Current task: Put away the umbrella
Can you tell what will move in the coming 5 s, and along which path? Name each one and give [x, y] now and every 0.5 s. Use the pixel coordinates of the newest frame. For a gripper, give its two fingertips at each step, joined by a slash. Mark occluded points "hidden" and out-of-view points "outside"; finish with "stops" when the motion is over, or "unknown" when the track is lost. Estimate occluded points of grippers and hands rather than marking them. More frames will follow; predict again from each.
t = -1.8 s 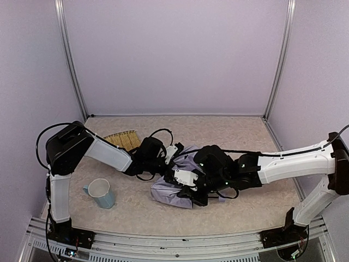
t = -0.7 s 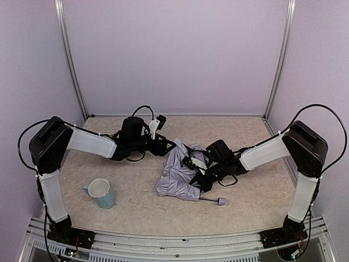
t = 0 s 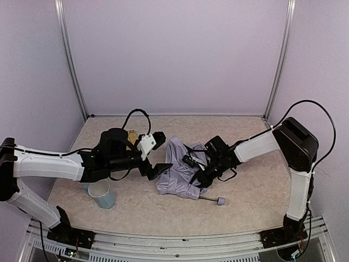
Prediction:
lavender folding umbrella: [185, 172] [186, 172] [192, 170] [196, 167] [196, 166] [197, 165] [197, 165] [196, 157] [195, 125] [193, 110] [193, 110]
robot's left gripper: [160, 143]/[172, 164] [172, 174]/[175, 193] [178, 177]/[180, 190] [182, 178]/[185, 188] [186, 177]/[188, 185] [186, 177]/[187, 185] [185, 177]/[185, 185] [166, 157]/[170, 172] [168, 152]/[172, 169] [194, 140]/[202, 161] [197, 140]/[207, 159]
robot's right gripper: [189, 188]/[189, 188] [189, 187]/[190, 187] [193, 176]/[199, 173] [219, 165]/[233, 162] [196, 191]/[201, 169] [199, 192]/[197, 169] [200, 179]/[198, 171] [199, 170]/[199, 165] [206, 119]/[207, 114] [209, 103]/[210, 99] [207, 110]/[208, 106]

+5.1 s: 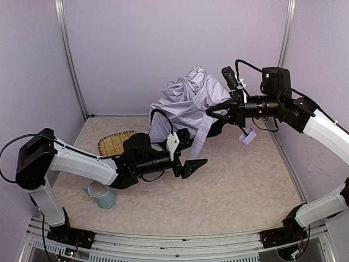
lavender folding umbrella: [193, 111] [194, 134] [192, 167] [192, 182] [192, 182] [192, 183] [194, 181] [197, 178] [198, 177] [198, 176] [199, 168]
robot's left gripper: [197, 142]/[206, 160] [199, 168]/[199, 168] [178, 188]/[178, 188] [171, 189]/[172, 189] [178, 172]/[178, 172] [177, 172]/[177, 172] [162, 210]/[162, 210] [165, 219]/[165, 219] [168, 206]/[168, 206] [167, 209]/[167, 209] [165, 211]/[165, 211]
robot's right gripper: [207, 110]/[208, 107] [202, 125]/[204, 121] [195, 169]/[200, 161] [198, 162]/[202, 149] [201, 173]/[206, 155] [193, 181]/[198, 166] [195, 174]/[197, 171] [203, 157]/[204, 156] [208, 146]/[213, 142] [218, 172]/[227, 169] [214, 170]/[214, 170]

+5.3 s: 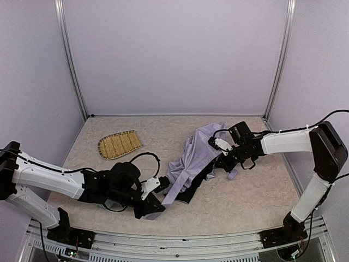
lavender folding umbrella: [199, 160] [197, 169] [196, 178] [192, 187] [189, 189] [191, 186] [192, 186] [191, 183] stops
robot's left gripper: [164, 208]/[164, 208] [159, 189]/[159, 190] [174, 161]/[174, 161] [178, 148]/[178, 148] [177, 140]/[179, 142] [153, 105]/[168, 113] [176, 180]/[179, 207] [182, 179]/[184, 191] [182, 188]/[183, 192] [180, 191]/[180, 192] [180, 191]/[180, 191]
robot's right gripper: [217, 164]/[217, 164] [219, 148]/[220, 147] [215, 172]/[215, 172] [213, 199]/[213, 198] [208, 203]/[208, 202] [208, 200]/[208, 199] [207, 199]/[207, 199] [205, 198]/[205, 198] [210, 198]/[211, 189] [222, 175]/[229, 163] [189, 210]/[188, 182]

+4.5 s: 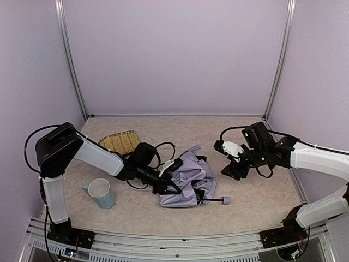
lavender folding umbrella: [191, 183] [190, 182] [189, 179] [186, 176] [186, 183] [188, 185] [193, 182] [194, 180] [192, 182] [191, 184] [195, 175]
robot's left gripper: [180, 191]/[180, 192] [180, 191]/[180, 191] [180, 190]/[180, 191] [168, 167]/[171, 176] [168, 174]/[171, 193] [175, 190]/[175, 207] [180, 192]/[182, 202] [181, 193]/[182, 200] [181, 197]/[182, 202] [181, 197]/[180, 202] [160, 158]/[162, 166]
robot's right gripper: [221, 172]/[228, 158] [189, 211]/[187, 184] [186, 195]/[186, 186] [185, 194]/[185, 189] [187, 201]/[187, 199] [187, 198]/[187, 197] [199, 186]/[202, 184] [200, 190]/[201, 171] [192, 203]/[189, 182] [190, 198]/[189, 191] [192, 187]/[192, 180]

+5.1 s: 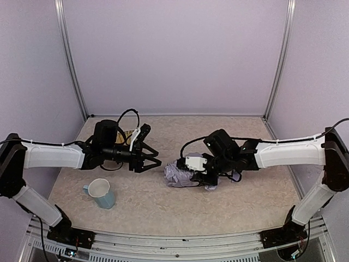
lavender folding umbrella: [196, 174] [190, 141] [188, 133] [195, 134] [193, 160] [189, 190] [189, 191] [189, 191] [191, 190] [195, 186] [200, 182]
robot's left gripper: [158, 154]/[160, 163] [166, 164]/[169, 180] [177, 182]/[177, 189] [173, 179]/[173, 180] [181, 146]/[181, 146] [179, 162]/[180, 162] [163, 134]/[172, 144] [175, 157]/[181, 176] [183, 182]/[184, 201] [188, 182]/[190, 196] [194, 184]/[195, 195]
robot's right gripper: [192, 179]/[192, 172] [195, 139]/[196, 134] [195, 131]/[195, 125] [202, 130]/[203, 124] [197, 172]/[195, 165] [189, 205]/[188, 200] [188, 205]/[187, 202] [188, 200]/[188, 198] [189, 197]/[189, 197] [193, 193]/[193, 193] [211, 175]/[216, 170]

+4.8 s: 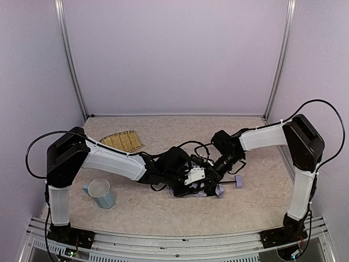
lavender folding umbrella: [200, 182] [200, 182] [199, 182] [196, 183] [194, 184] [194, 186] [194, 188] [195, 187] [199, 184] [202, 181] [204, 186]
robot's left gripper: [193, 183]/[194, 195] [193, 184]/[195, 194] [191, 185]/[192, 192] [189, 188]/[190, 194] [178, 179]/[178, 189] [160, 164]/[164, 185] [177, 181]/[178, 205] [182, 181]/[181, 194] [185, 180]/[186, 191] [187, 182]/[188, 191] [189, 188]/[189, 196]
robot's right gripper: [198, 189]/[201, 186] [218, 164]/[223, 156] [206, 199]/[205, 175] [198, 195]/[196, 181] [195, 192]/[195, 184] [199, 195]/[199, 189] [196, 194]/[196, 192] [196, 193]/[196, 191] [203, 182]/[205, 174] [213, 186]/[216, 167] [205, 199]/[205, 176]

